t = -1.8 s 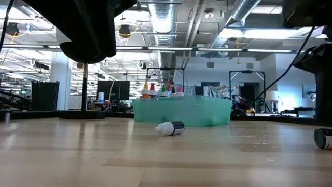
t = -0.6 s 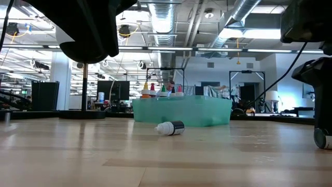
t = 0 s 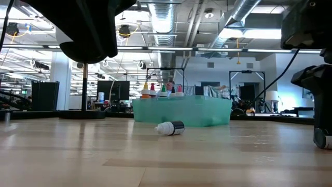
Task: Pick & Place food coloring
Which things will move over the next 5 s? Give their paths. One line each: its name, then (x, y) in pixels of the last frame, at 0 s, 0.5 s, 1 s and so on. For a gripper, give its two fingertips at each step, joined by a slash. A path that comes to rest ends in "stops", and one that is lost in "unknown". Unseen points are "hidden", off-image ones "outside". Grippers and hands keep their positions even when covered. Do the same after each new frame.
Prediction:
dark food coloring bottle with white label: (327, 139) (327, 139) (327, 139) (327, 139) (319, 127) (273, 96) (214, 77) (197, 79) (193, 79) hidden hidden
robot's left gripper: (114, 56)/(100, 57) (113, 57)/(99, 58) (113, 57)/(99, 58) (113, 57)/(99, 58) (112, 58)/(98, 59) (109, 60)/(95, 61) (97, 63)/(86, 65) (72, 51)/(60, 54) (79, 45)/(69, 49) (82, 44)/(72, 47) (82, 44)/(72, 48)
robot's right gripper: outside/(321, 157) outside/(324, 156) outside/(326, 157) outside/(328, 157) outside/(328, 139) (276, 106)/(270, 103) (213, 83)/(211, 80) (195, 83)/(195, 82) (192, 83)/(191, 82) (191, 83)/(191, 82) (211, 26)/(207, 31)

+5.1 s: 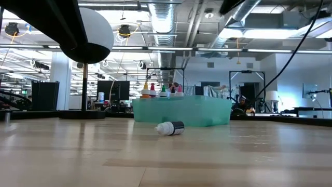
dark food coloring bottle with white cap: (170, 128) (170, 128) (170, 128) (170, 128) (170, 128) (170, 128) (170, 128) (169, 129) (168, 129) (169, 122) (174, 92)
robot's left gripper: (84, 45)/(74, 49) (118, 52)/(108, 52) (160, 56)/(154, 54) (162, 116)/(155, 120) (175, 122)/(171, 125) (173, 137)/(169, 143) (170, 139)/(165, 145) (168, 141)/(164, 145) (167, 142)/(164, 145) (168, 136)/(164, 139) (184, 95)/(182, 96)
robot's right gripper: (224, 11)/(219, 17) outside outside outside outside outside outside outside outside outside outside

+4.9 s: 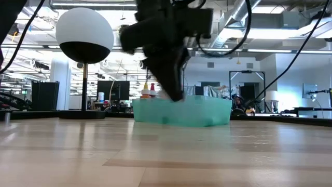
dark food coloring bottle with white cap: (171, 95) (188, 83) (188, 92) hidden hidden hidden hidden hidden hidden hidden hidden
robot's left gripper: (177, 102)/(174, 104) (192, 87)/(192, 87) (191, 89)/(191, 89) (199, 86)/(199, 86) (198, 84)/(198, 82) (211, 31)/(210, 23) outside outside outside outside (92, 13)/(90, 8)

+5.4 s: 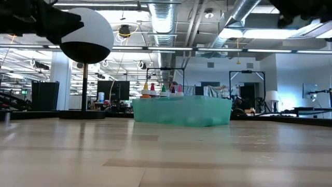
robot's left gripper: (84, 22)/(82, 17) (85, 35)/(82, 31) (84, 38)/(78, 34) (89, 46)/(83, 43) stops
robot's right gripper: outside (276, 11)/(272, 14) (276, 23)/(271, 26) (271, 33)/(267, 35) (270, 37)/(265, 39) (263, 42)/(260, 45) (267, 44)/(263, 46) stops

